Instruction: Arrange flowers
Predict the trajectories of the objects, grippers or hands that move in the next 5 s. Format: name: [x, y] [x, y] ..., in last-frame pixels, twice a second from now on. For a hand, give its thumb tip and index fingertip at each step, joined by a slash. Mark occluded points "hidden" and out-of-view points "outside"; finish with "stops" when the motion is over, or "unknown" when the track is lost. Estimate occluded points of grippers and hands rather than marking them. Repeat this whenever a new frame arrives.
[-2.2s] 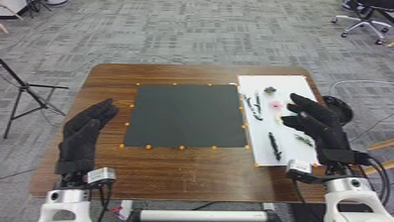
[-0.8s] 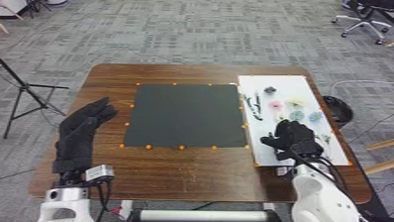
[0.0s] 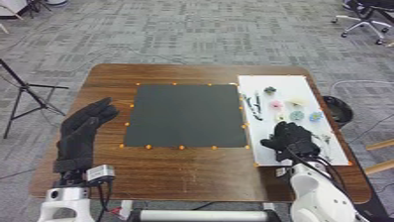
single dark green leafy stem: [275, 146] [275, 146] [274, 148] [274, 150] [274, 151] [274, 151] [272, 152] [270, 153] stops
right black-gloved robot hand: [261, 142]/[275, 133] [263, 148]/[273, 140] [268, 149]/[274, 143] [273, 150]/[274, 145] [279, 148]/[275, 139] [272, 155]/[279, 147] [270, 158]/[278, 151] [271, 158]/[275, 152] [272, 158]/[272, 154] [275, 143]/[281, 138] [270, 151]/[284, 145]

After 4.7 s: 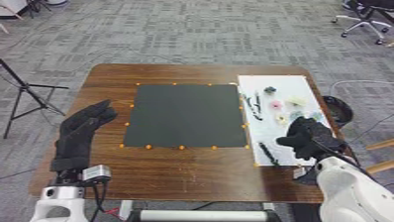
single dark green leafy stem: [268, 154] [268, 154] [268, 154] [270, 154] [263, 158] [258, 149] [247, 135] [208, 115] [187, 108] [174, 112] [164, 119]
left black-gloved robot hand: [95, 120]/[109, 101] [95, 120]/[109, 101] [95, 120]/[109, 101] [96, 120]/[110, 101] [96, 120]/[110, 101] [94, 120]/[107, 102] [81, 119]/[93, 103] [56, 116]/[70, 101] [64, 111]/[77, 97] [73, 101]/[86, 87] [79, 99]/[93, 85]
right black-gloved robot hand: [277, 141]/[288, 135] [266, 158]/[281, 152] [268, 159]/[280, 152] [262, 165]/[270, 157] [267, 165]/[270, 160] [260, 155]/[263, 152] [247, 140]/[252, 135] [211, 119]/[214, 115] [188, 110]/[190, 106] [174, 114]/[176, 109] [164, 122]/[167, 118]

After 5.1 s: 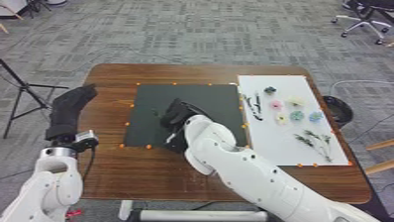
single dark green leafy stem: [163, 121] [168, 116] [161, 115] [157, 121] [154, 127] [151, 134] stops
left black-gloved robot hand: [81, 99]/[94, 85] [83, 98]/[97, 85] [86, 95]/[99, 81] [85, 94]/[99, 81] [85, 95]/[98, 81] [84, 95]/[97, 81] [74, 104]/[88, 90] [65, 114]/[78, 99] [62, 117]/[76, 102] stops
right black-gloved robot hand: [162, 123]/[165, 120] [166, 117]/[169, 113] [159, 118]/[163, 115] [156, 122]/[159, 118] [153, 127]/[156, 122] [151, 131]/[153, 126] [176, 113]/[179, 106] [201, 95]/[205, 86] [247, 105]/[254, 93] [292, 120]/[302, 108] [311, 134]/[323, 125]

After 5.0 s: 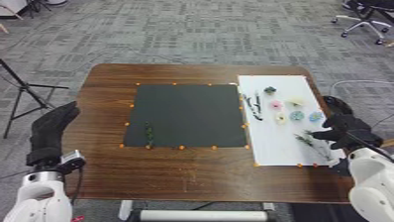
bushy light green branched sprig: [315, 144] [316, 145] [318, 139] [264, 130] [220, 124] [183, 120] [178, 123] [180, 124] [183, 121] [181, 123] [180, 125]
left black-gloved robot hand: [62, 117]/[76, 102] [62, 120]/[76, 105] [55, 121]/[70, 106] [18, 110]/[34, 95] [4, 110]/[21, 95] [6, 120]/[23, 104] [12, 121]/[29, 106] [17, 121]/[35, 105] [19, 120]/[36, 104] stops
right black-gloved robot hand: [311, 134]/[323, 125] [311, 148]/[318, 142] [316, 140]/[319, 136] [260, 131]/[263, 127] [217, 126]/[220, 121] [183, 122]/[185, 118] [177, 127]/[180, 123] [179, 129]/[181, 125] [181, 126]/[184, 123] [180, 125]/[184, 124] [178, 123]/[185, 125]

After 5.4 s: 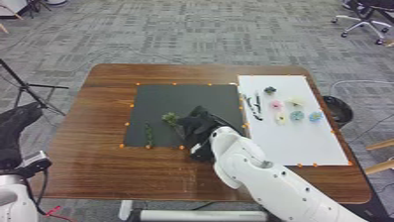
forked dark green sprig: [254, 106] [254, 106] [254, 106] [254, 106] [254, 106] [255, 107] [256, 107] [248, 111] [234, 116] [220, 121] [212, 126]
right black-gloved robot hand: [177, 122]/[185, 126] [176, 123]/[186, 121] [200, 100]/[206, 94] [232, 96]/[239, 87] [249, 107]/[257, 98] [251, 109]/[256, 102] [252, 110]/[255, 105] [245, 114]/[247, 110] [232, 119]/[234, 114] [219, 123]/[221, 119] [210, 127]/[213, 123]

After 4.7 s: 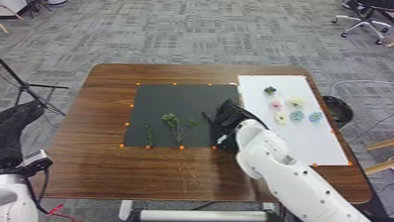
forked dark green sprig: [215, 123] [211, 126] [208, 126] [206, 126] [206, 126] [207, 128] stops
right black-gloved robot hand: [214, 125]/[216, 121] [209, 127]/[212, 123] [204, 123]/[209, 120] [198, 109]/[208, 114] [195, 104]/[205, 106] [200, 117]/[207, 114] [202, 119]/[209, 116] [201, 119]/[208, 116] [203, 114]/[209, 109] [218, 92]/[225, 79] [257, 90]/[267, 79]

